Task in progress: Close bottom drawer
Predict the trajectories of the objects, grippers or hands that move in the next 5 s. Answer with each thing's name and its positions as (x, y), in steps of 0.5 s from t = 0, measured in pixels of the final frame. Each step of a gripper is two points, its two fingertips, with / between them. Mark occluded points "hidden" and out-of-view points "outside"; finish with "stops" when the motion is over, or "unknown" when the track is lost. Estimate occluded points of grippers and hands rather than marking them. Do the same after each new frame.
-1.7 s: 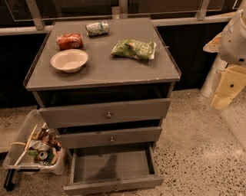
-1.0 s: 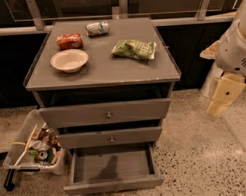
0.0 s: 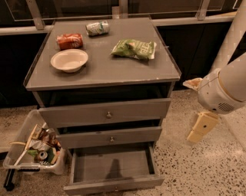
robot gripper with yellow fingers: (183, 84)/(189, 143) (176, 95)/(180, 150) (170, 105)/(170, 156) (165, 119)/(166, 152) (161, 133)/(162, 148) (157, 144)/(158, 147) (151, 153)/(152, 156) (146, 162)/(148, 165) (150, 163)/(151, 166) (149, 165)/(150, 168) (146, 168)/(147, 171)

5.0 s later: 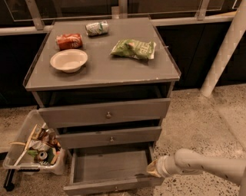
gray wooden drawer with knob: (113, 168) (113, 168) (113, 168) (113, 168) (113, 168) (113, 168) (113, 168) (113, 168) (113, 168) (113, 167) (113, 162)
robot gripper with yellow fingers: (146, 168)/(147, 171) (143, 173)/(144, 176) (141, 176)/(142, 180) (139, 179)/(140, 182) (137, 182)/(138, 185) (136, 185)/(137, 188) (137, 186)/(138, 189) (138, 186)/(139, 189) (138, 186)/(138, 189) (138, 181)/(140, 194) (137, 176)/(138, 192)

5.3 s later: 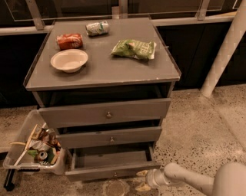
gray wooden drawer with knob: (113, 160) (112, 159) (112, 156) (112, 155) (112, 155) (112, 155) (112, 155) (112, 155) (112, 154) (112, 154) (112, 151)
robot gripper with yellow fingers: (136, 174)/(135, 189) (133, 172)/(134, 175) (131, 162)/(132, 165) (133, 160)/(133, 163) (134, 164)/(135, 167) (133, 166)/(134, 169) (132, 168)/(133, 171) (132, 165)/(132, 168) (132, 164)/(132, 167) (132, 163)/(132, 167) (134, 156)/(134, 174)

